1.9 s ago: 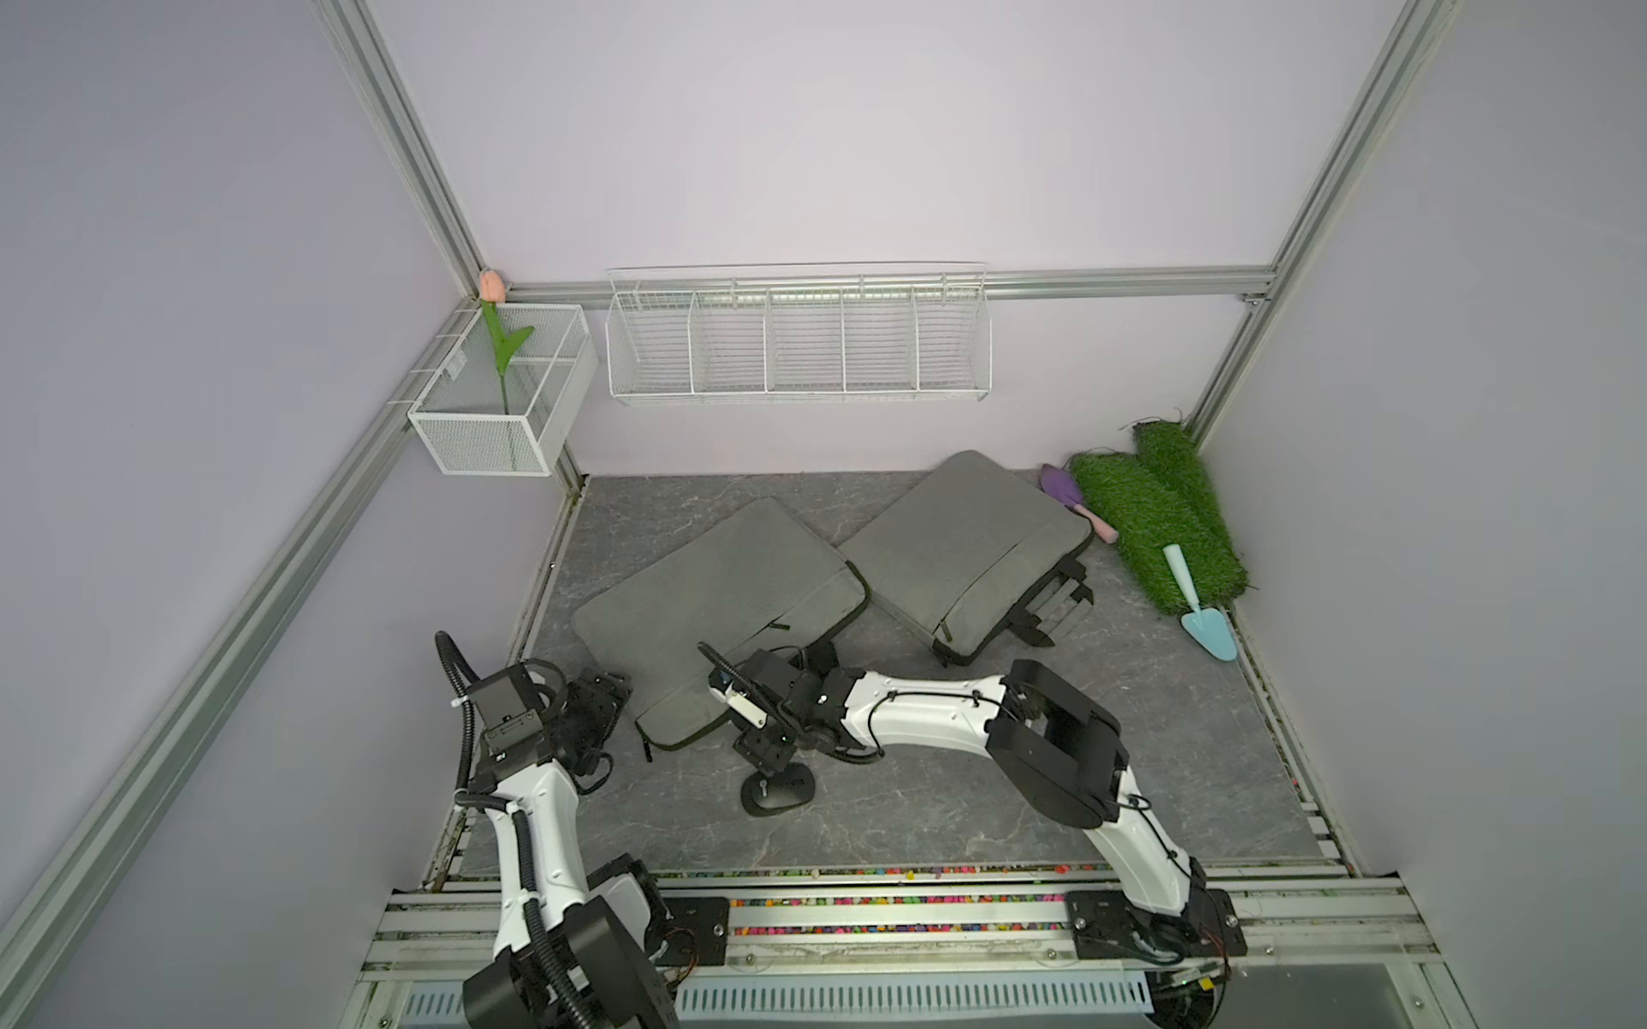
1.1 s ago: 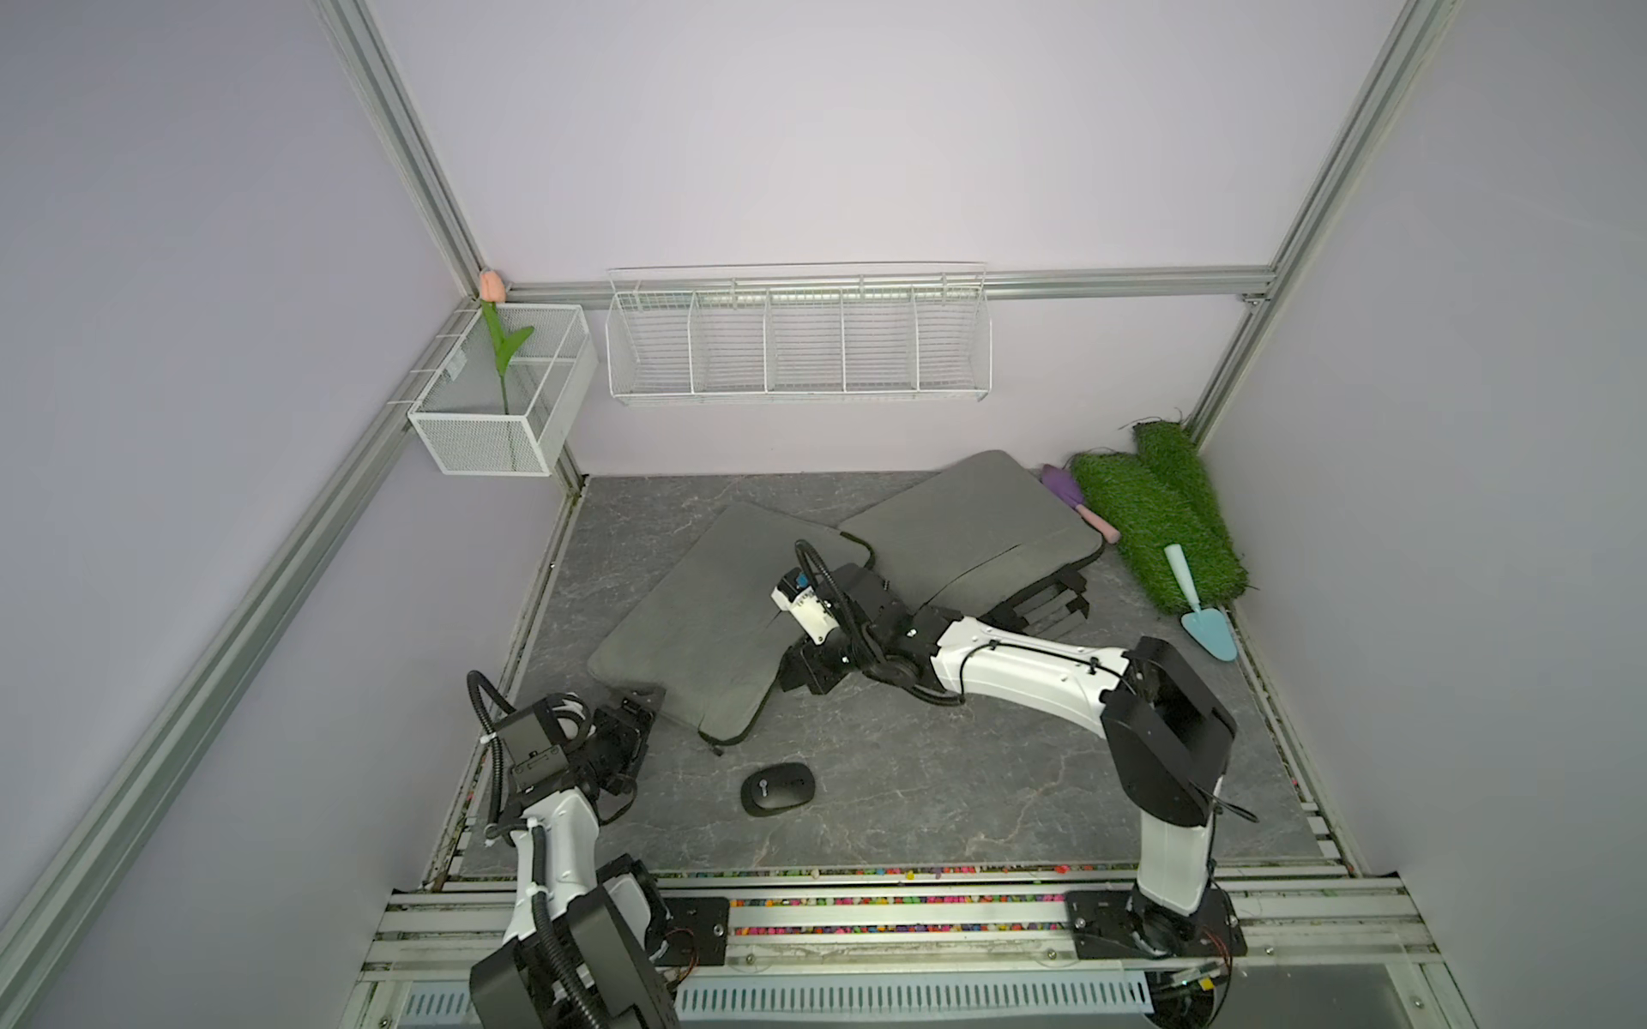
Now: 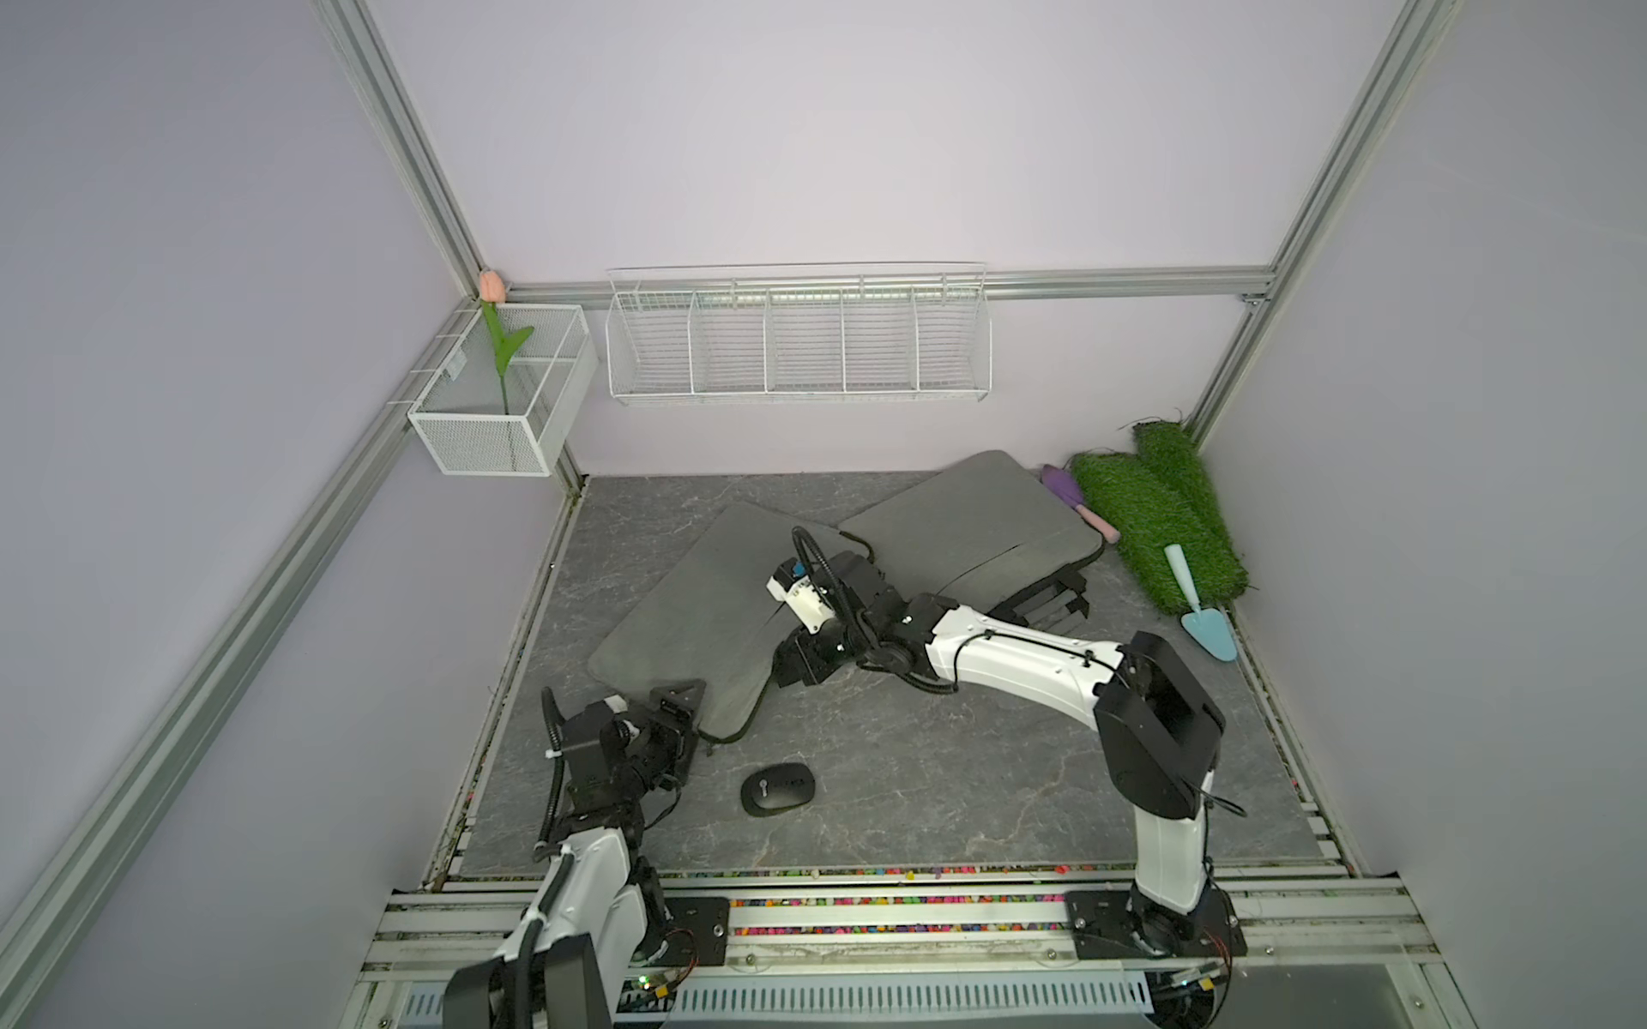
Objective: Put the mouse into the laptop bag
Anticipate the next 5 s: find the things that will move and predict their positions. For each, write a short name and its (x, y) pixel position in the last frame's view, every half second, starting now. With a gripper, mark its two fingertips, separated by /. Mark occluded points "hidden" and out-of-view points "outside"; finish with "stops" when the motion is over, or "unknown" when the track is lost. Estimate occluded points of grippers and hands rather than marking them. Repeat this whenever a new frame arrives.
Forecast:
robot's left gripper: (696, 736)/(702, 687) (696, 706)/(699, 694) (684, 695)/(685, 692) (693, 672)/(694, 669) (694, 677)/(695, 673) (695, 682)/(696, 678) (697, 686)/(698, 682) stops
robot's right gripper: (781, 653)/(783, 651) (783, 651)/(785, 650) (805, 672)/(831, 653) (712, 776)/(736, 742) (705, 763)/(731, 733) (701, 741)/(721, 721) (714, 730)/(717, 728) (747, 740)/(750, 738) (772, 730)/(775, 727) (746, 752)/(748, 749) (775, 740)/(777, 738)

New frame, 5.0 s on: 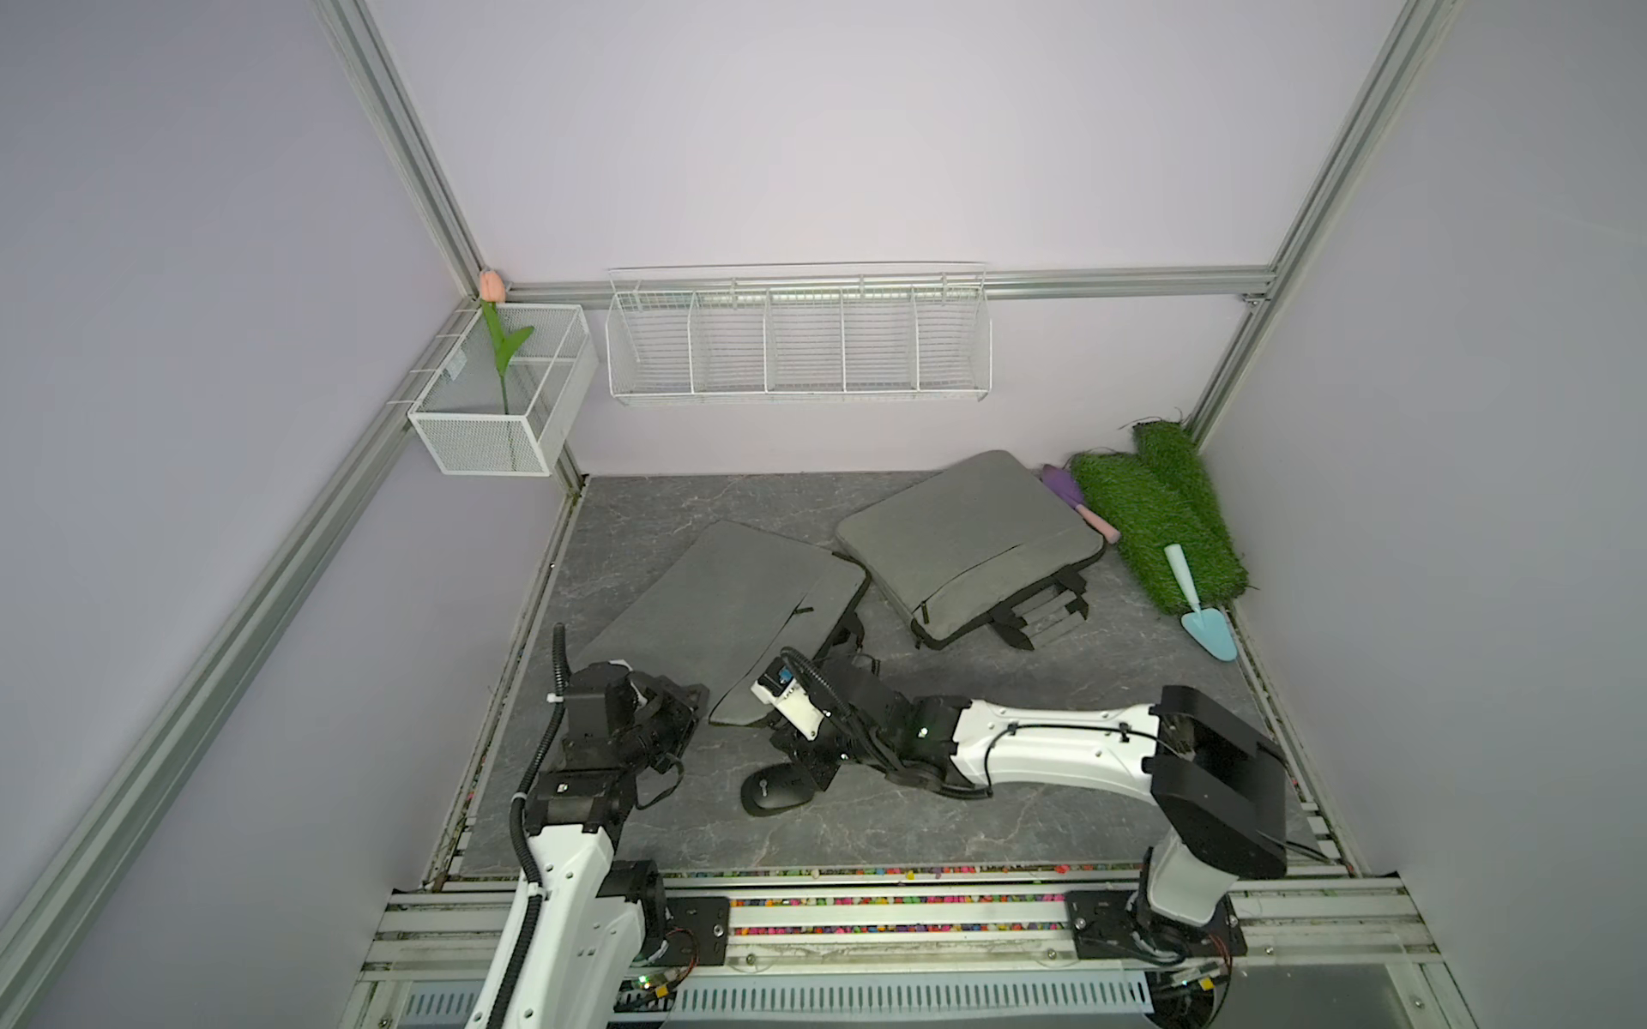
robot's left gripper: (699, 695)/(701, 692) (701, 711)/(715, 659) (713, 726)/(716, 673) (721, 724)/(720, 667) (719, 716)/(718, 661) (714, 701)/(714, 660) (698, 695)/(693, 644) (710, 696)/(704, 640) (713, 692)/(706, 635) (711, 687)/(701, 630) (708, 658)/(707, 651)
robot's right gripper: (775, 740)/(777, 738) (752, 733)/(754, 731) (729, 722)/(731, 719) (725, 674)/(728, 672) (728, 688)/(730, 686) (719, 694)/(722, 692) (729, 686)/(732, 684) (721, 704)/(723, 701) (720, 697)/(722, 695) (709, 675)/(712, 672) (712, 707)/(714, 704)

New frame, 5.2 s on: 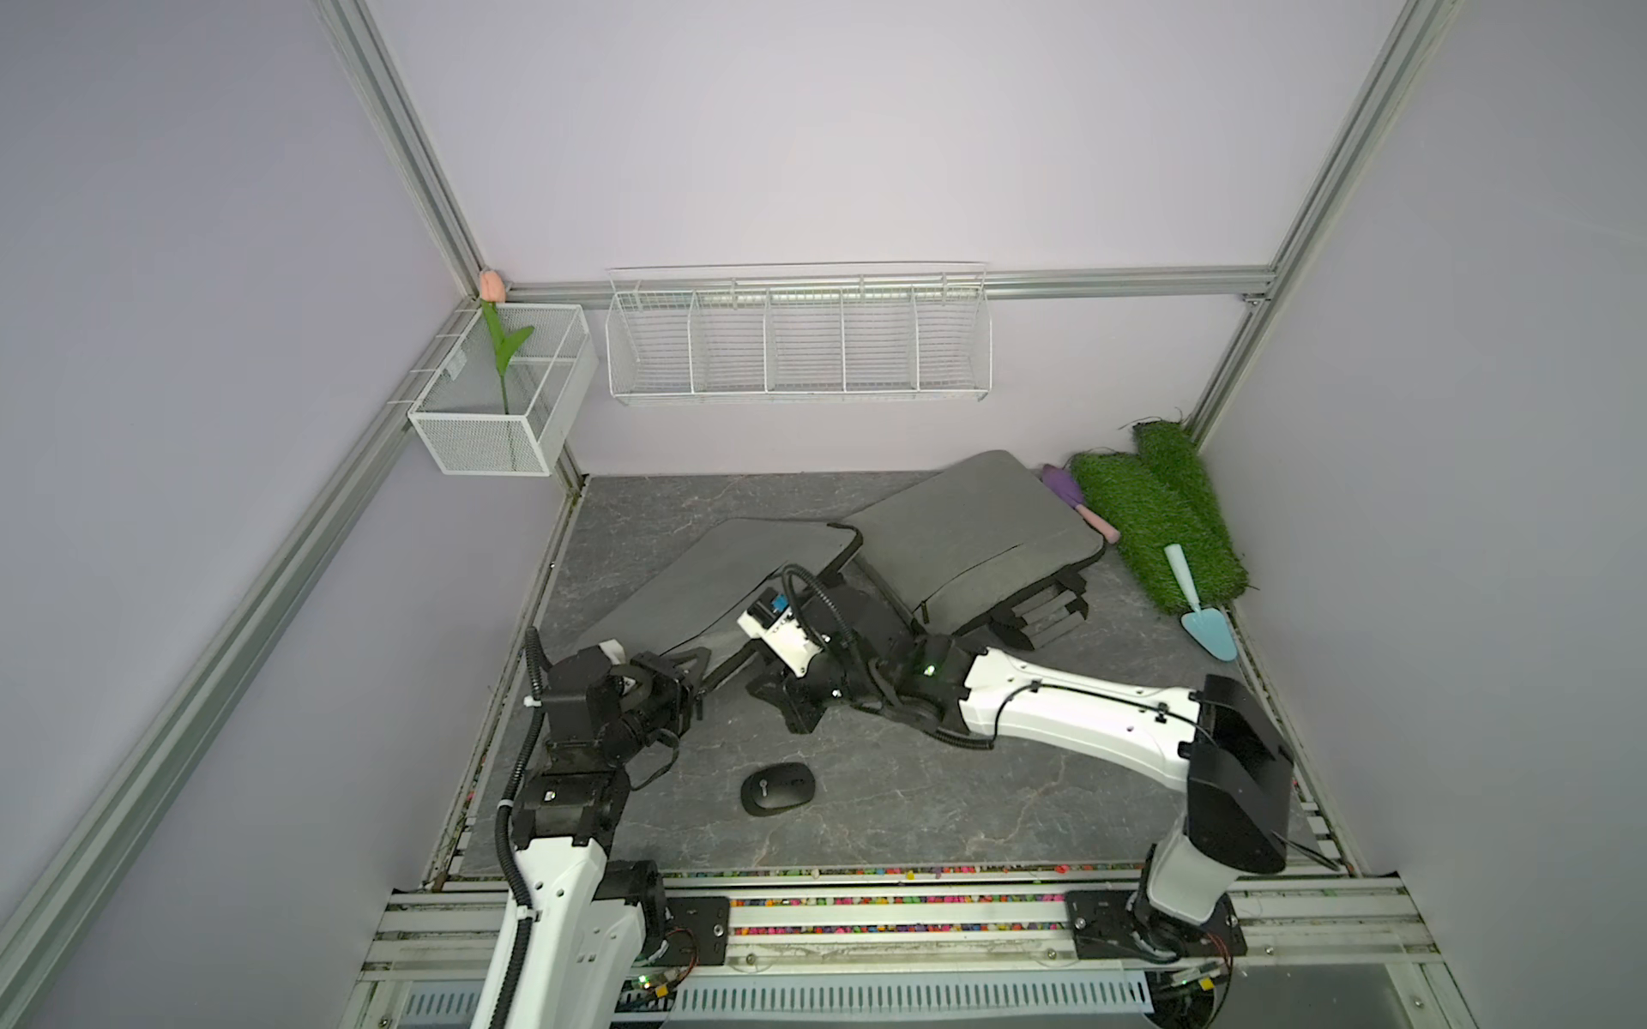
grey laptop bag: (710, 605) (700, 615) (700, 615) (699, 614) (697, 612) (677, 619) (642, 636) (628, 641) stops
robot's left gripper: (704, 660)/(705, 654) (698, 677)/(700, 671) (698, 677)/(700, 671) (698, 677)/(700, 671) (696, 678)/(698, 673) (688, 688)/(690, 683) (653, 695)/(657, 688) stops
robot's right gripper: (749, 690)/(751, 687) (768, 739)/(784, 711) (681, 763)/(721, 709) (689, 734)/(705, 717) (704, 732)/(708, 726) (723, 740)/(749, 706) (671, 759)/(701, 716) (657, 761)/(684, 721) (652, 745)/(676, 712) (655, 738)/(678, 708) (666, 721)/(669, 718)

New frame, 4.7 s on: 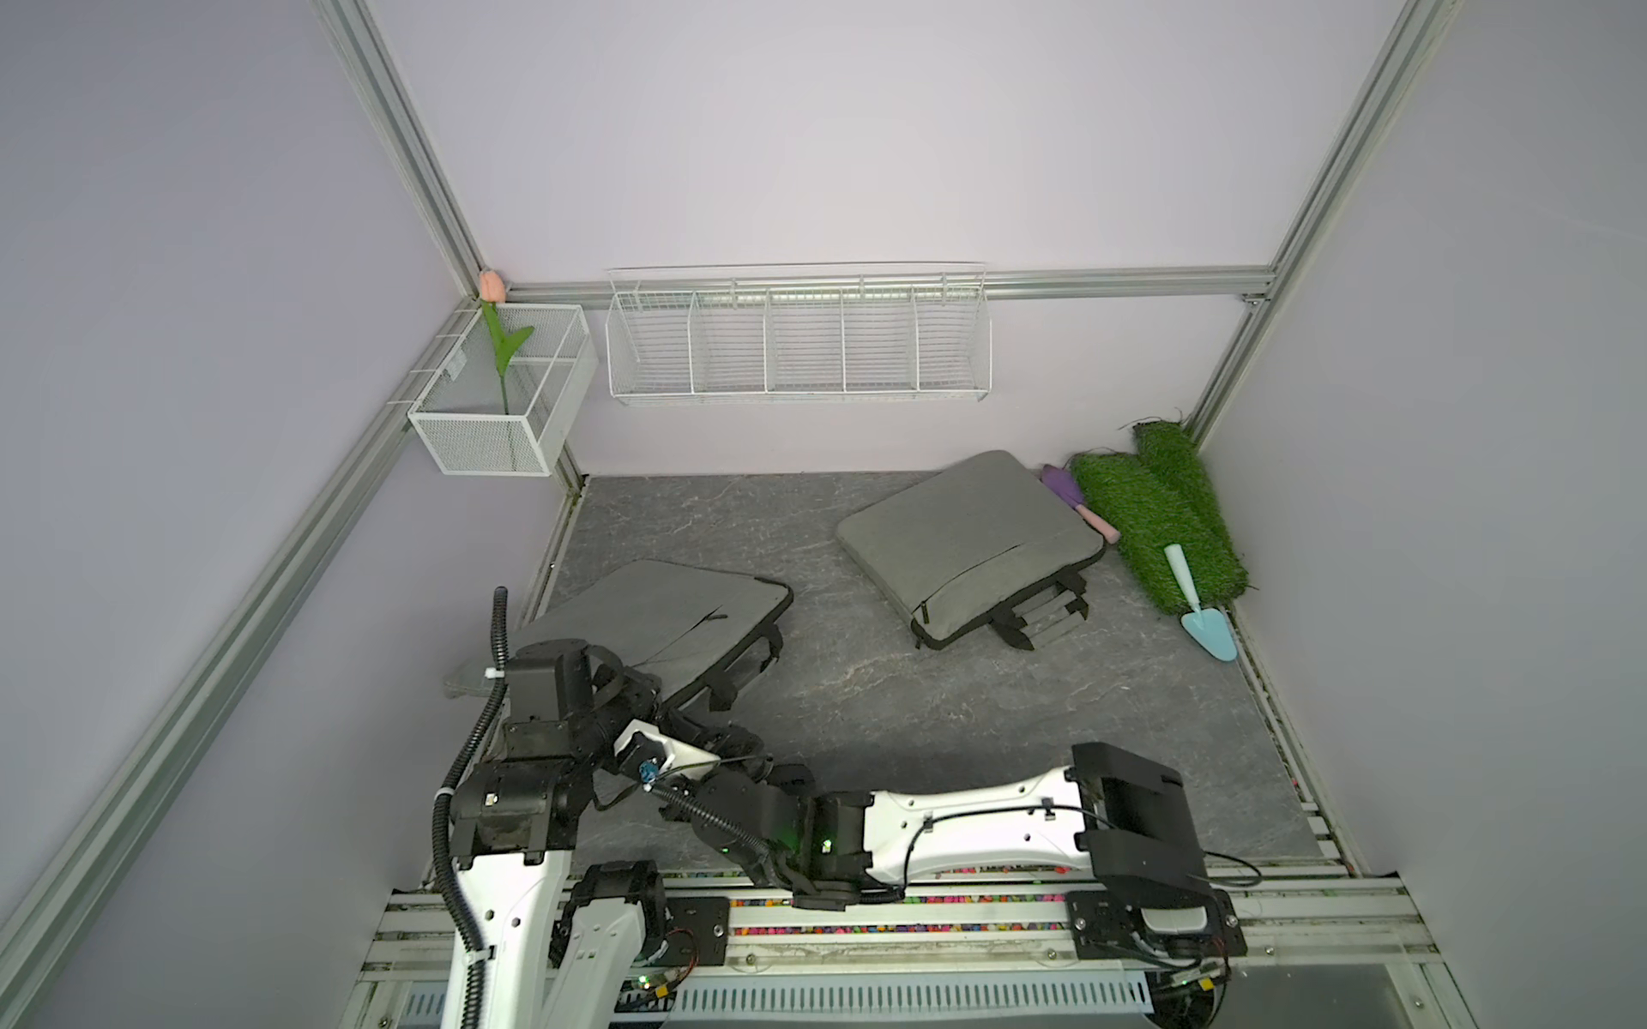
grey laptop bag: (628, 643) (628, 643) (641, 645) (654, 647) (671, 639) (691, 623) (620, 589) (649, 599) (749, 597) stops
robot's left gripper: (651, 688)/(654, 681) (654, 694)/(657, 686) (664, 689)/(667, 683) (665, 692)/(669, 686) (650, 667)/(654, 661) (654, 646)/(657, 640) (627, 633)/(630, 627) (676, 639)/(680, 634) (766, 669)/(775, 662) (715, 665)/(768, 633) (615, 713)/(659, 665)
robot's right gripper: (663, 723)/(673, 711) (671, 729)/(674, 725) (730, 701)/(732, 699) (797, 668)/(800, 667) (837, 633)/(840, 632) (882, 621)/(885, 620) (884, 635)/(895, 629) (865, 671)/(896, 655) (881, 698)/(929, 677) (872, 710)/(927, 693) (727, 786)/(790, 749)

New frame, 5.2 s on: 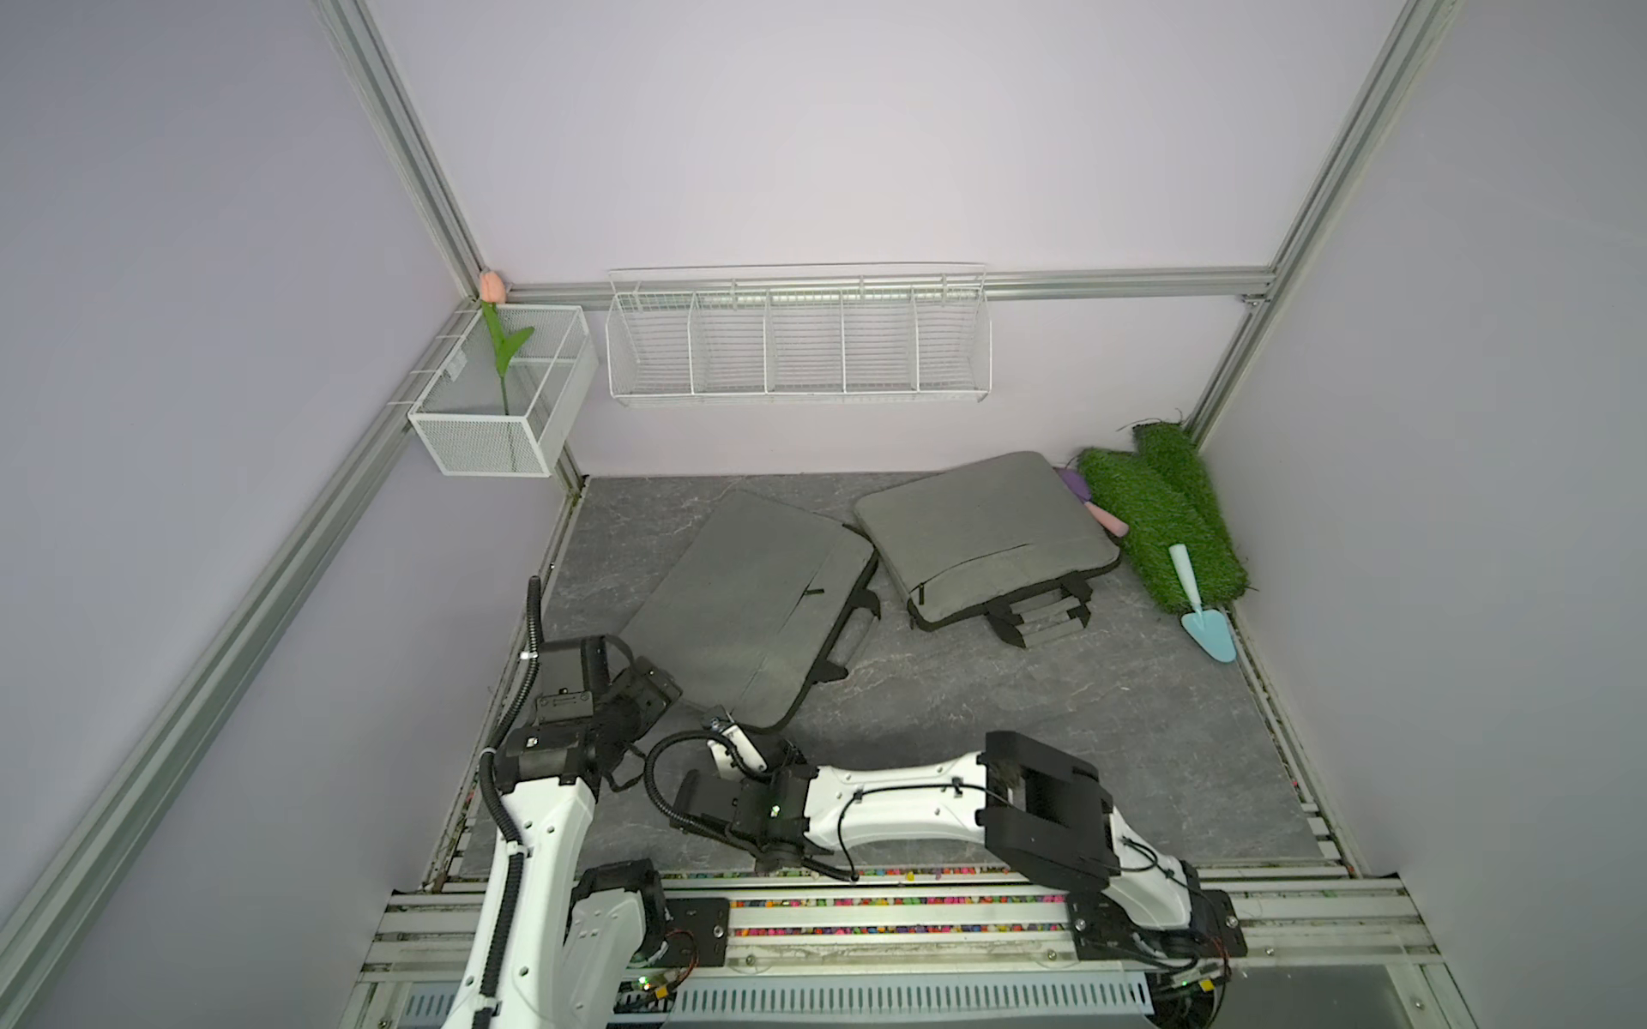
robot's left gripper: (628, 725)/(668, 678) (638, 714)/(677, 668) (651, 704)/(686, 659) (656, 699)/(690, 656) (659, 702)/(693, 659) (669, 698)/(702, 657) (701, 700)/(737, 668) (757, 698)/(809, 691) (765, 700)/(801, 704) (780, 689)/(781, 689) (773, 684)/(798, 686)
robot's right gripper: (716, 784)/(777, 745) (793, 785)/(849, 747) (871, 792)/(928, 766) (854, 777)/(918, 771) (871, 761)/(931, 777) (868, 752)/(930, 768) (877, 755)/(919, 762) (950, 715)/(993, 723) (963, 718)/(1006, 724) (953, 727)/(995, 732) (941, 731)/(982, 736)

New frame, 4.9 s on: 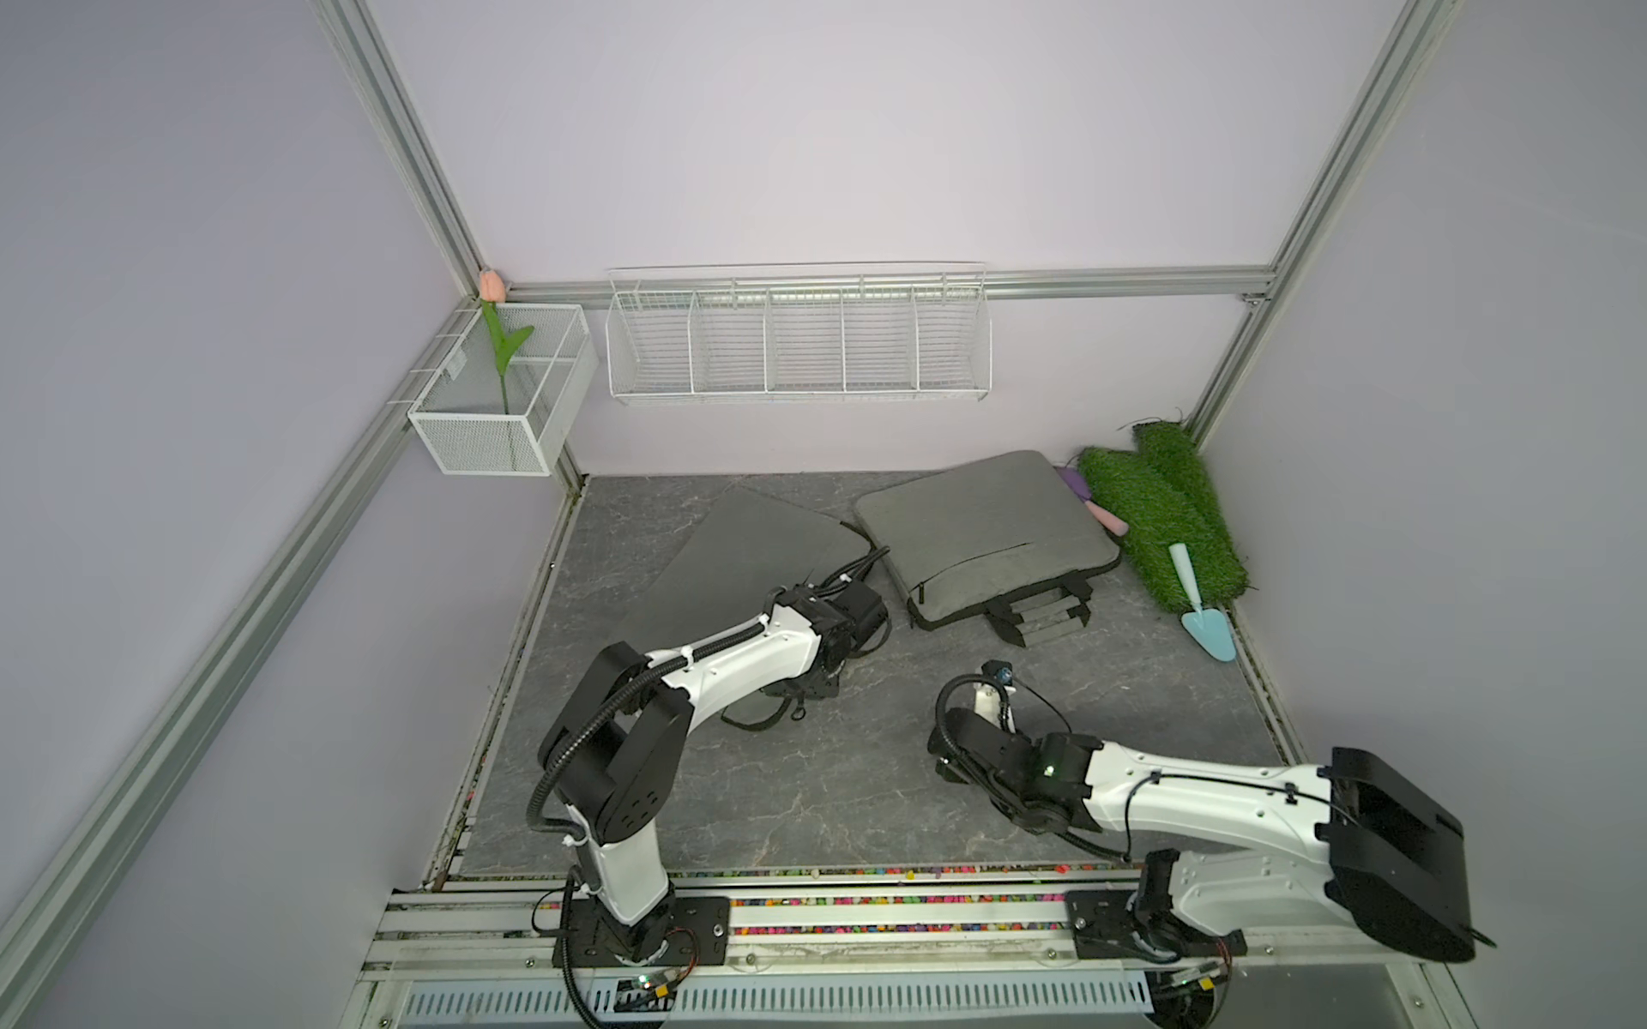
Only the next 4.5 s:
robot's right gripper: (942, 732)/(983, 737) (938, 733)/(979, 737) (931, 739)/(972, 742) (837, 733)/(874, 729) (796, 683)/(831, 684) (785, 680)/(823, 683) (803, 682)/(849, 684) (896, 707)/(930, 708) (866, 695)/(890, 695) (812, 696)/(835, 694)

